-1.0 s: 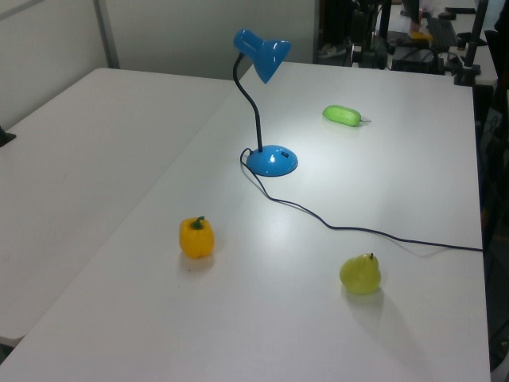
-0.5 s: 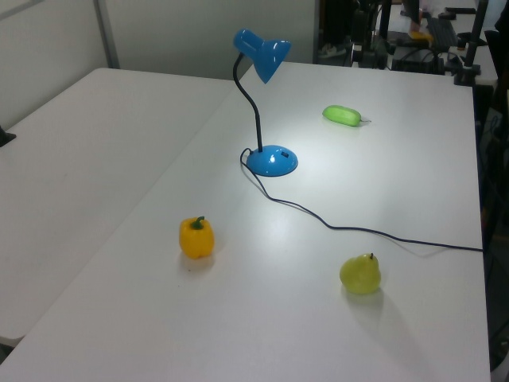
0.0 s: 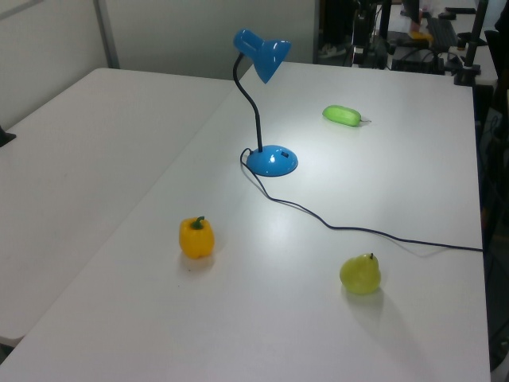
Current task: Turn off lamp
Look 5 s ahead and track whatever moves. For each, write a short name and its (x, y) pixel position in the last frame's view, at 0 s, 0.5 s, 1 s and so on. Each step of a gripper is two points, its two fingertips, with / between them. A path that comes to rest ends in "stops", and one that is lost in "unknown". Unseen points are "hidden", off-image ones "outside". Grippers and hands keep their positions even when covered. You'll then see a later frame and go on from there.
gripper: (362, 55)/(358, 64) (360, 61)/(359, 63) (361, 67)/(361, 68) (364, 74)/(364, 74) (357, 99)/(357, 100) (338, 116)/(338, 116) (316, 129)/(316, 129) (297, 135)/(296, 135) (287, 137)/(287, 137) (288, 143)/(288, 143) (288, 147)/(288, 147)

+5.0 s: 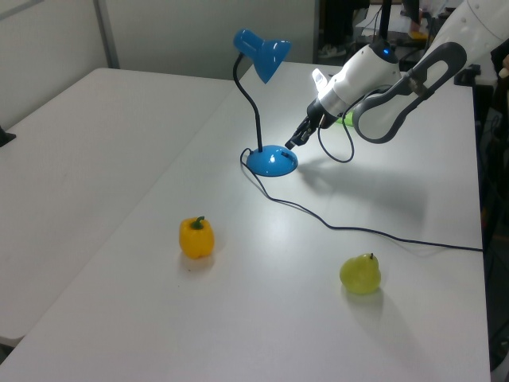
gripper: (288, 147)/(288, 147) (285, 148)/(285, 148) (285, 152)/(285, 152) (285, 151)/(285, 152) (283, 152)/(283, 152) (283, 153)/(283, 153) (285, 154)/(285, 155) (304, 152)/(304, 153) (344, 123)/(339, 135) (374, 69)/(357, 80) (360, 53)/(347, 65)

